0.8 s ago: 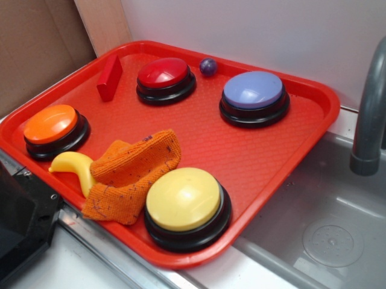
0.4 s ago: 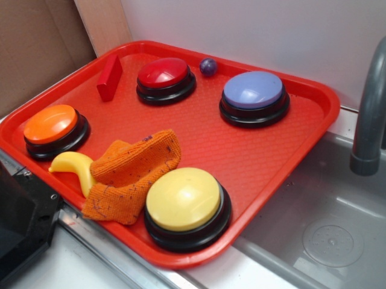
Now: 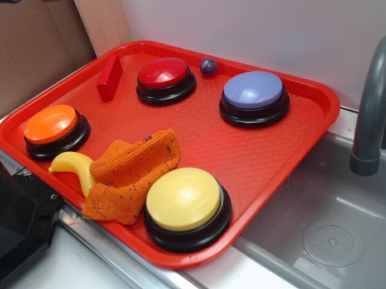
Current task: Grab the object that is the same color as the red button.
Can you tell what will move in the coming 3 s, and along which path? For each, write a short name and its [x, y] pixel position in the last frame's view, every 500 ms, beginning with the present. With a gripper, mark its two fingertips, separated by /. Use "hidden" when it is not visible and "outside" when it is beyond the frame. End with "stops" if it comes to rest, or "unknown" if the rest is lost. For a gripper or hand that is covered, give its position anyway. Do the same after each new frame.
robot's right gripper: [20, 1]/outside [68, 24]/[108, 12] [86, 49]/[122, 36] [96, 67]/[131, 55] [101, 82]/[134, 71] [108, 83]/[128, 75] [104, 69]/[122, 64]

